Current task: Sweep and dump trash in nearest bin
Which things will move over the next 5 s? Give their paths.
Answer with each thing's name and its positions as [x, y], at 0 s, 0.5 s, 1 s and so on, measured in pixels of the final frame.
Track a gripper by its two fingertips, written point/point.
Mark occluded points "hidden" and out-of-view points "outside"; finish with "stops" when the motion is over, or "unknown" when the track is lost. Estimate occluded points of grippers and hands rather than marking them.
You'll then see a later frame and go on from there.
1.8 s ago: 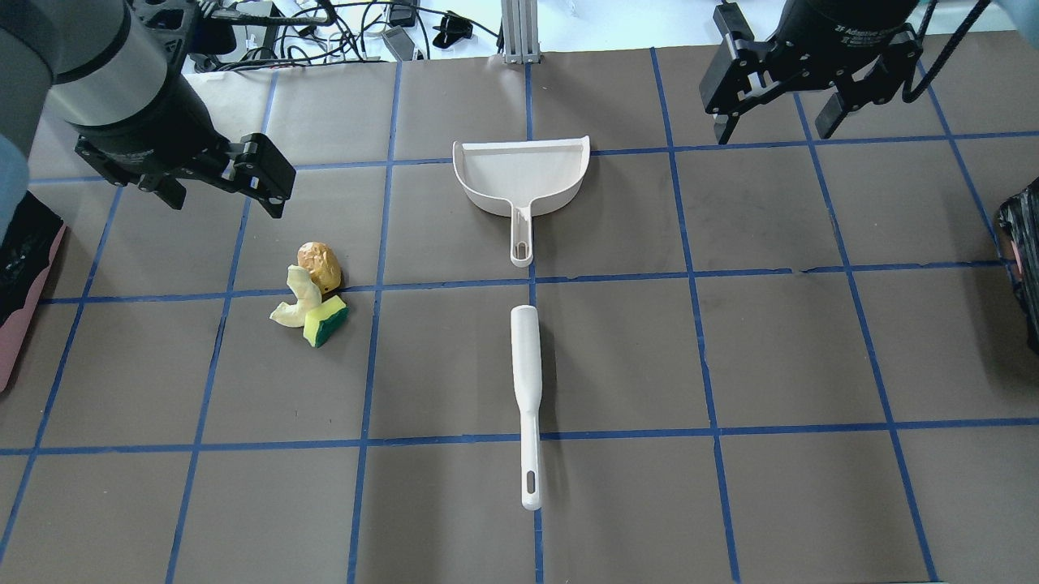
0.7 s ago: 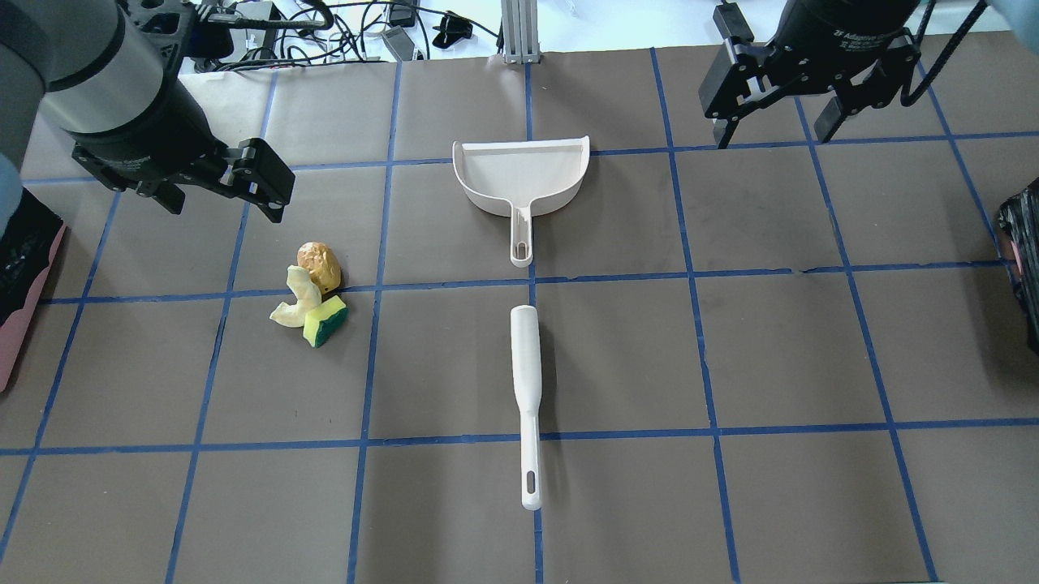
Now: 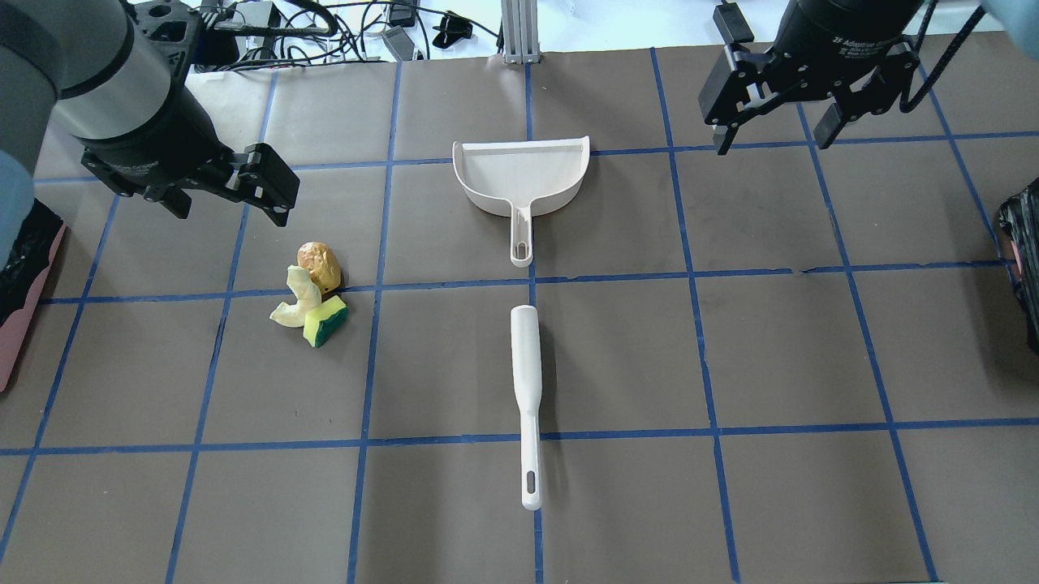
robot's left gripper: [193, 211]/[283, 218] [192, 213]/[282, 220] [191, 212]/[281, 220] [191, 213]/[281, 220] [192, 212]/[281, 220] [212, 199]/[297, 205] [238, 178]/[317, 183] [283, 162]/[354, 162] [366, 161]/[430, 158] [435, 155]/[494, 150] [483, 189]/[540, 186]
robot's right gripper: [723, 146]/[816, 141] [722, 147]/[815, 142] [722, 151]/[815, 146] [720, 153]/[813, 148] [720, 156]/[813, 151] [669, 220]/[755, 214] [545, 369]/[618, 358] [506, 434]/[574, 424] [511, 453]/[565, 448] [515, 460]/[554, 456] [523, 459]/[546, 457]

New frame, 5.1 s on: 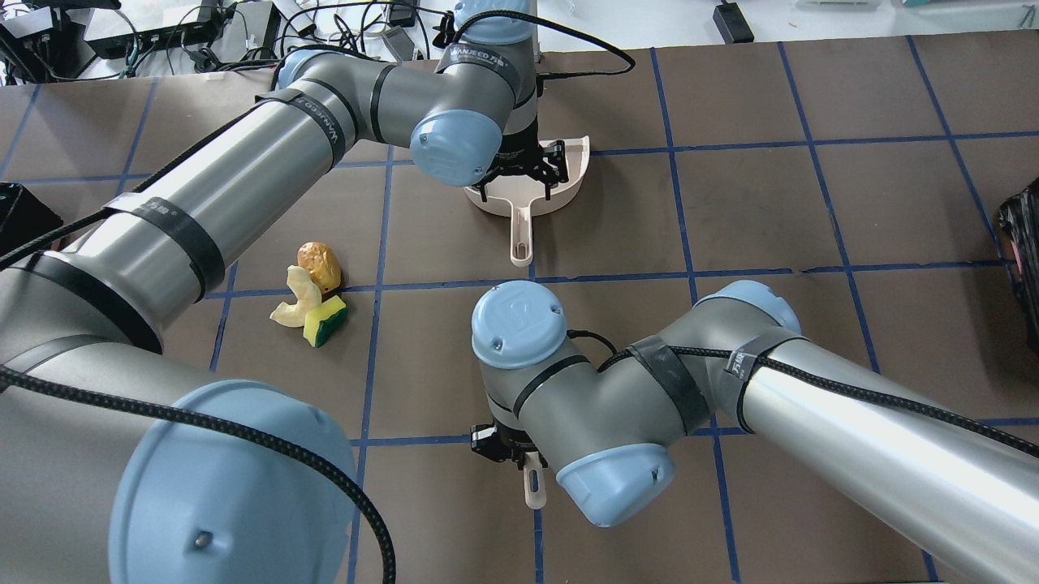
white dustpan: [521, 185] [521, 185] [521, 185] [524, 186] [526, 186] [512, 171] [443, 157] [372, 157] [285, 189] [197, 238] [180, 283]
white hand brush: [529, 402] [540, 406] [550, 409] [556, 410] [558, 409] [558, 407] [541, 398] [518, 390] [472, 383] [412, 368] [394, 365]
robot's left gripper: [487, 197]/[544, 195] [488, 232]/[543, 232] [494, 239]/[539, 239] [510, 242]/[538, 242] [511, 243]/[532, 243] [473, 223]/[493, 227] [365, 190]/[383, 200] [276, 178]/[287, 194] [171, 195]/[171, 214] [72, 222]/[66, 241] [56, 263]/[50, 284]
robot's right gripper: [525, 459]/[543, 457] [527, 460]/[547, 460] [530, 462]/[549, 467] [529, 459]/[547, 468] [527, 456]/[544, 465] [526, 454]/[543, 464] [521, 450]/[538, 460] [483, 436]/[499, 447] [434, 427]/[448, 440] [369, 410]/[383, 422] [352, 409]/[365, 420]

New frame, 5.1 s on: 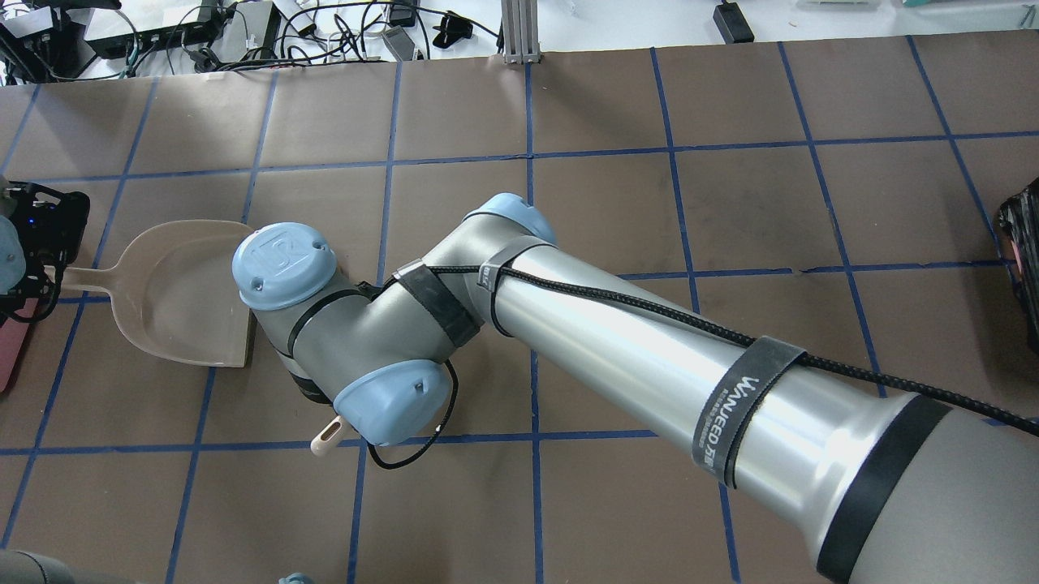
white dustpan: [179, 292] [186, 298] [194, 304] [201, 310] [202, 310] [204, 310] [207, 310] [208, 309] [207, 304] [205, 297] [205, 294]
white hand brush: [391, 365] [360, 363] [329, 362] [298, 360] [269, 351] [274, 338] [303, 322] [324, 303] [328, 269] [293, 280] [266, 293]
golden brown bread roll: hidden hidden hidden [317, 261] [308, 253] [308, 253] hidden hidden hidden [248, 268] [232, 281]
pale curved food scrap: hidden hidden hidden [283, 286] [265, 289] hidden [221, 295] [224, 293] [222, 288] [211, 284] [196, 300]
robot's left gripper: [57, 268]/[51, 289] [79, 290]/[74, 310] [93, 290]/[86, 310] [88, 285]/[81, 305] [88, 285]/[81, 305] [90, 286]/[84, 306] [94, 287]/[88, 307] [99, 287]/[93, 306] [99, 284]/[93, 303] [95, 273]/[90, 293] [97, 274]/[92, 293]
robot's right gripper: [350, 410]/[364, 421] [307, 408]/[321, 418] [276, 411]/[291, 420] [269, 413]/[286, 419] [258, 410]/[278, 409] [285, 404]/[304, 399] [281, 379]/[301, 382] [303, 338]/[318, 346] [299, 318]/[314, 324] [303, 340]/[321, 339] [288, 358]/[305, 352]

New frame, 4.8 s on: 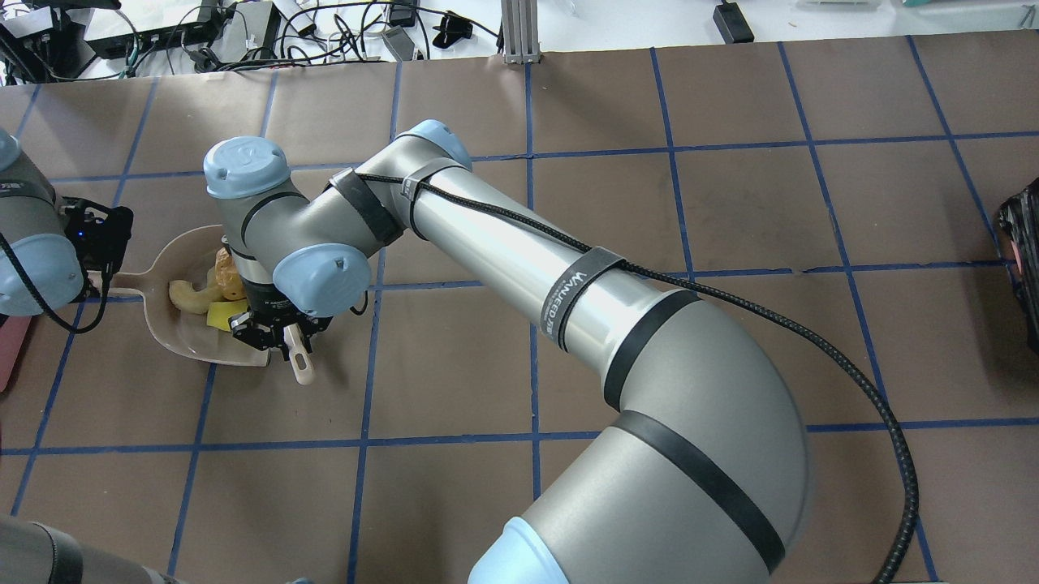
white dustpan: [205, 294] [205, 294] [205, 294] [205, 294] [205, 294] [205, 294] [205, 294] [205, 294] [203, 290] [197, 276] [167, 254]
white hand brush: [268, 287] [275, 301] [342, 308] [378, 303] [345, 305] [276, 321] [230, 318] [257, 311] [315, 314] [421, 343] [466, 363]
golden brown bread roll: [234, 273] [234, 291] [254, 284] [286, 276] hidden [265, 261] hidden hidden [203, 268] [202, 252] [171, 232]
pale curved food scrap: [198, 297] [194, 303] [199, 301] [201, 300] [201, 300] hidden [188, 308] [189, 307] [190, 304] [187, 296] [158, 277]
yellow-green sponge piece: [229, 316] [228, 335] [231, 332] [232, 331] [232, 331] hidden [206, 341] [209, 341] [211, 337] [208, 325] [180, 305]
robot's left gripper: [97, 273]/[92, 293] [98, 273]/[93, 293] [97, 273]/[92, 292] [97, 273]/[92, 292] [99, 274]/[93, 293] [99, 274]/[94, 293] [100, 274]/[94, 293] [99, 274]/[94, 293] [99, 273]/[94, 292] [87, 256]/[82, 275] [46, 230]/[41, 251]
robot's right gripper: [292, 351]/[310, 346] [294, 368]/[312, 362] [330, 382]/[350, 381] [370, 363]/[389, 365] [315, 359]/[333, 362] [242, 373]/[259, 377] [240, 380]/[259, 376] [263, 375]/[282, 371] [319, 377]/[339, 375] [423, 407]/[443, 407] [495, 430]/[514, 429]

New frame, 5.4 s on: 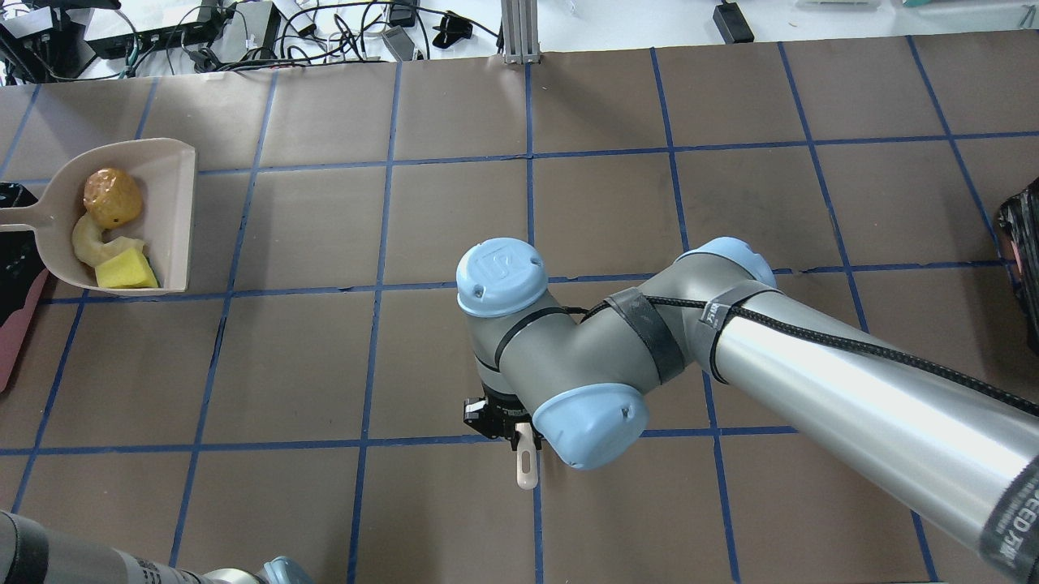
white dustpan: [109, 216] [32, 190] hidden hidden hidden hidden hidden hidden hidden hidden [19, 32]
golden brown bread roll: [112, 196] [33, 174] hidden hidden hidden hidden hidden hidden hidden hidden hidden
pale curved food scrap: [101, 243] [27, 219] hidden hidden hidden hidden hidden hidden hidden hidden hidden
yellow-green sponge piece: [125, 271] [47, 244] hidden hidden hidden hidden hidden hidden hidden hidden hidden
robot's right gripper: [517, 439]/[536, 438] [526, 452]/[545, 452] [523, 443]/[552, 443] [493, 389]/[554, 388] [468, 311]/[546, 312] [562, 239]/[648, 237] [666, 246]/[760, 236] [706, 175]/[806, 166] [717, 112]/[815, 107] [698, 129]/[793, 127] [702, 149]/[798, 147]

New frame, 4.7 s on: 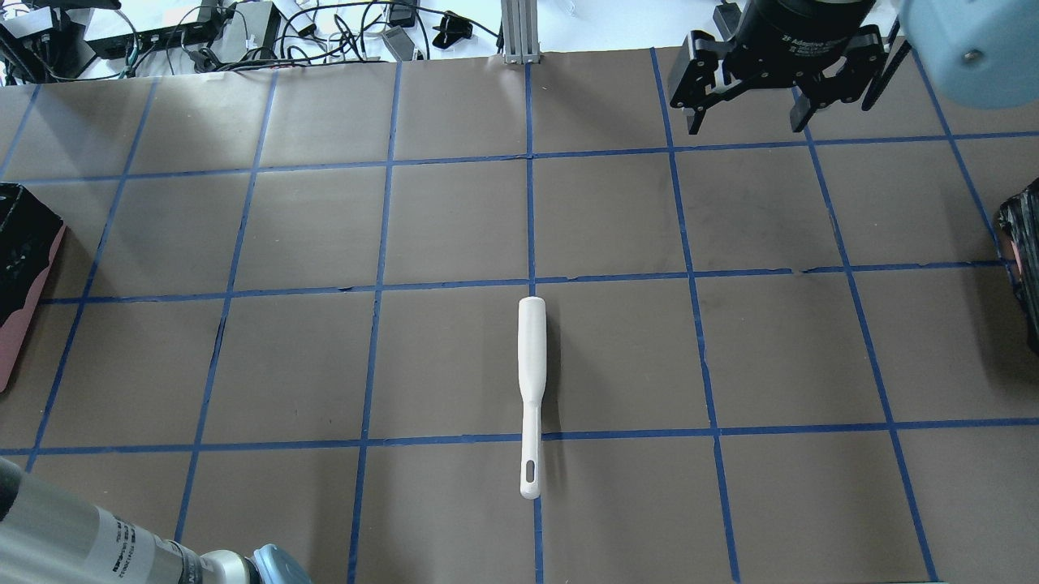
white dustpan: hidden [41, 30] [162, 21] [244, 46] [326, 71] [415, 106] [483, 138] [500, 146] [513, 156] [526, 163] [530, 166]
robot's left gripper: outside outside [30, 49]/[50, 67] [162, 104]/[182, 115] [256, 129]/[278, 137] [369, 160]/[391, 164] [439, 189]/[460, 192] [480, 205]/[501, 205] [494, 214]/[515, 214] [510, 220]/[531, 219] [513, 224]/[534, 224]
robot's right gripper: [701, 141]/[797, 138] [702, 151]/[797, 148] [701, 152]/[797, 149] [701, 152]/[797, 149] [701, 152]/[796, 149] [701, 153]/[797, 150] [702, 155]/[797, 152] [701, 159]/[796, 156] stops

